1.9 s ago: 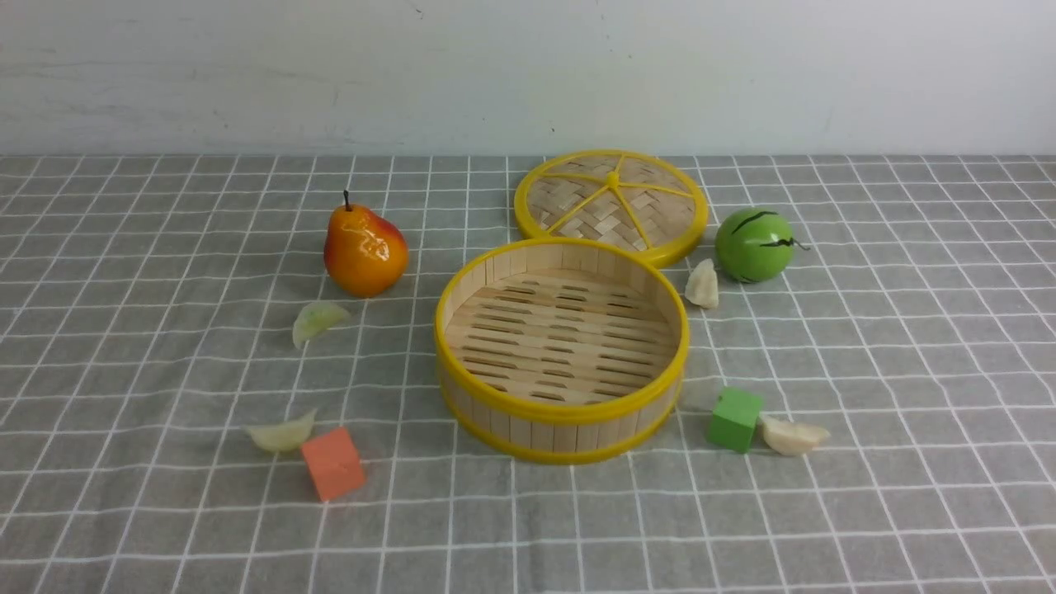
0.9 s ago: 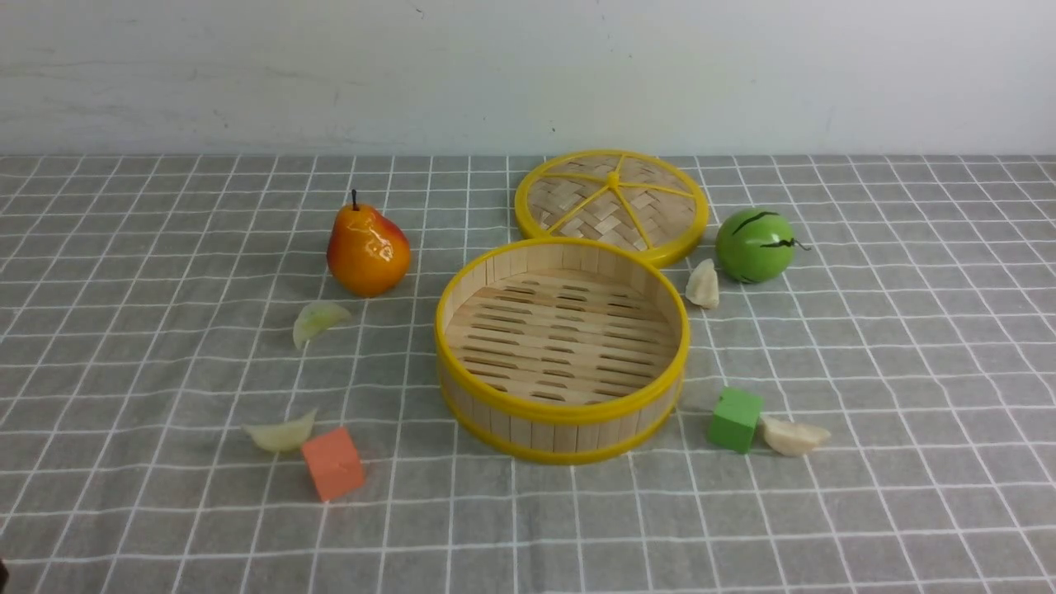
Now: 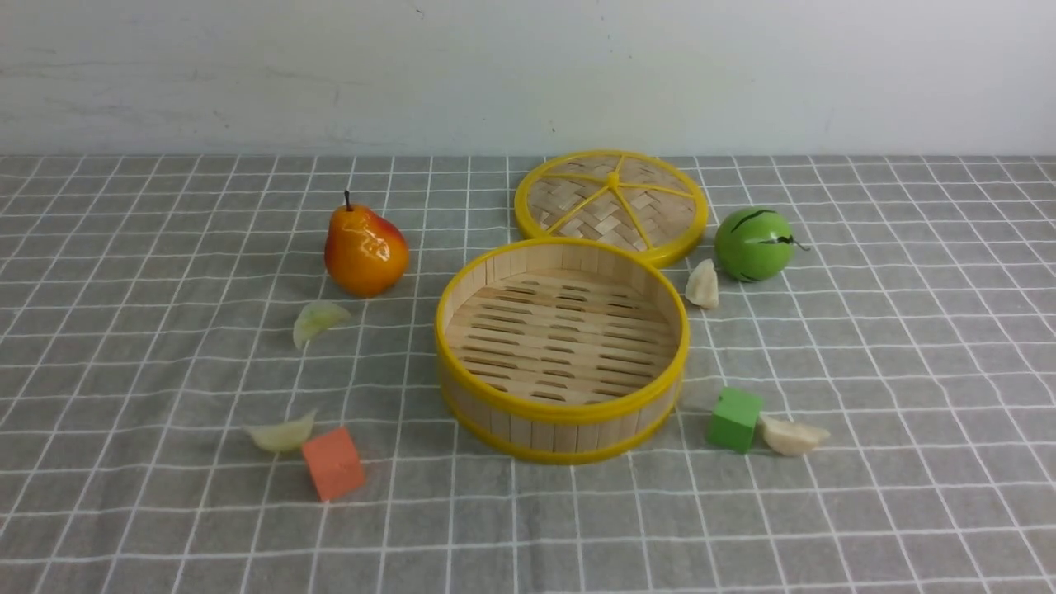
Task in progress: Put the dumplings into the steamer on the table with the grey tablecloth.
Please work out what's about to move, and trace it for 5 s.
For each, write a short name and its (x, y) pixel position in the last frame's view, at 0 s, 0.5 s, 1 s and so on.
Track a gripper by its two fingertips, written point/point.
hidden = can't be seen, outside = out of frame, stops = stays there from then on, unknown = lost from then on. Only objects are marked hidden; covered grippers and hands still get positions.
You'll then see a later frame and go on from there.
pale green dumpling: (318, 320) (318, 320) (318, 320) (318, 320) hidden hidden (513, 320) stops
pale green dumpling: (282, 434) (282, 434) (282, 434) (282, 434) (282, 434) (282, 434) (282, 434) (282, 434) (282, 436) (292, 417) (380, 321)
robot's left gripper: outside (70, 259)/(70, 259) (257, 277)/(276, 277) (289, 290)/(327, 309) (317, 313)/(334, 319) (498, 261)/(520, 260) (503, 313)/(545, 314) (325, 276)/(371, 296) (275, 411)/(304, 424) (279, 434)/(307, 446) (418, 292)/(451, 293)
robot's right gripper: outside outside (992, 467)/(992, 467) (893, 497)/(894, 497) (892, 489)/(893, 489) (883, 479)/(886, 478) (882, 480)/(886, 478) (881, 489)/(887, 487) (874, 488)/(881, 486) (873, 488)/(881, 486) (869, 478)/(879, 475)

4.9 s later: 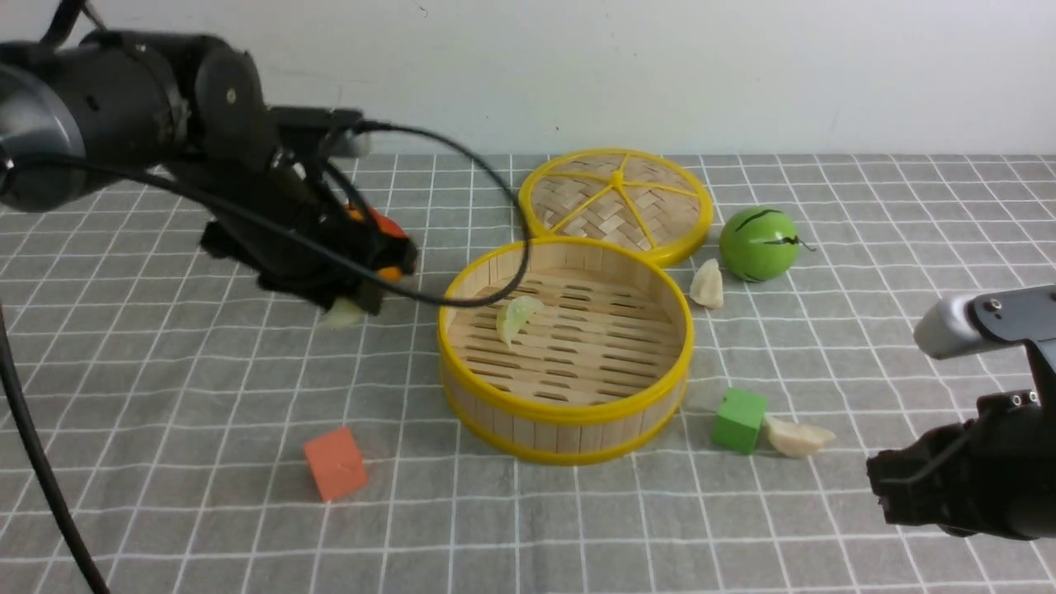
pale green dumpling: (345, 309) (520, 371) (525, 360) stops
white dumpling: (703, 285) (703, 285) (703, 285) (703, 285) (707, 289) (711, 292) (677, 302) (586, 322) stops
robot's left gripper: (340, 308)/(373, 312) (517, 365)/(547, 365) (506, 357)/(560, 360) (473, 216)/(527, 223) (216, 243)/(216, 243) outside (15, 545)/(15, 545) (34, 528)/(34, 528) (37, 524)/(38, 524) (50, 524)/(51, 524) (62, 528)/(65, 528)
robot's right gripper: (871, 477)/(881, 475) (864, 485)/(876, 482) (863, 482)/(876, 479) (798, 366)/(841, 359) (708, 264)/(748, 269) (695, 288)/(724, 289) (695, 221)/(721, 220) (570, 318)/(595, 312) (572, 285)/(630, 277) (790, 385)/(841, 357) (766, 440)/(798, 404)

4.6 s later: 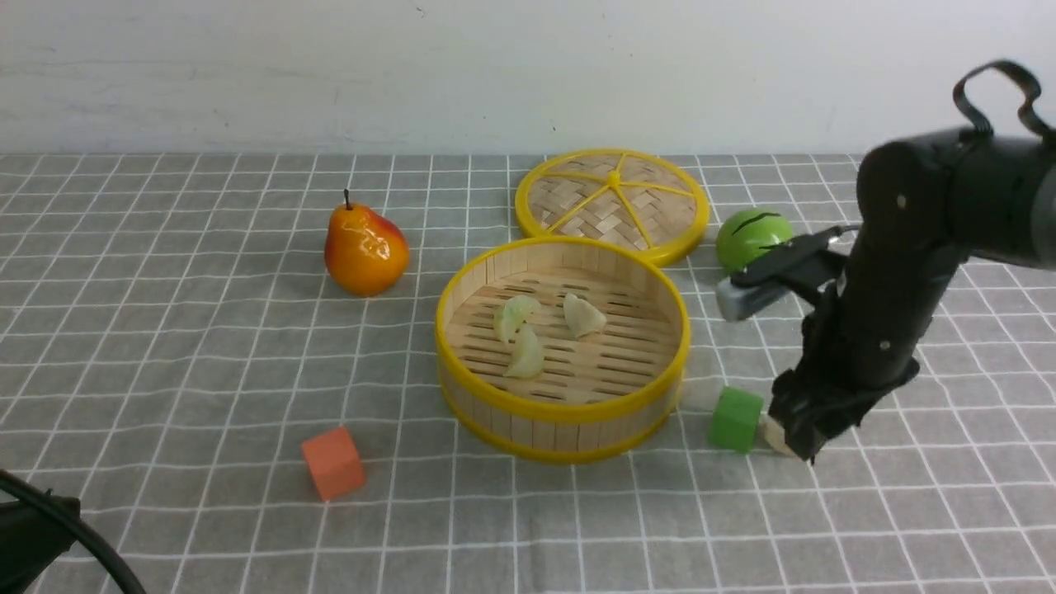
white dumpling: (789, 436) (809, 456) (830, 477) (740, 428) (650, 379) (596, 350) stops
robot's left gripper: (56, 521)/(57, 521) (62, 528)/(66, 529) (61, 528)/(66, 529) (63, 523)/(70, 524) (62, 523)/(72, 525) (62, 524)/(72, 526) (61, 524)/(72, 526) (60, 537)/(73, 540) stops
robot's right gripper: (796, 442)/(840, 410) (768, 446)/(797, 416) (801, 474)/(821, 459) (603, 332)/(626, 331) (566, 341)/(602, 342) (808, 76)/(816, 73) outside outside outside outside outside

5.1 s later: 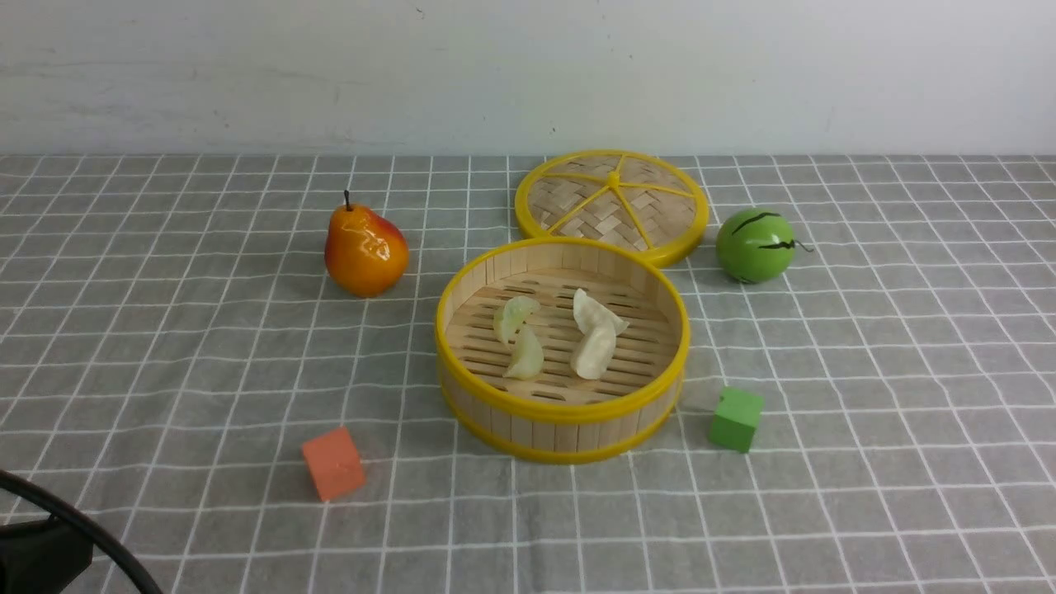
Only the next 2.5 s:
robot's left gripper: (56, 543)/(76, 547) (56, 543)/(76, 547) outside outside outside outside

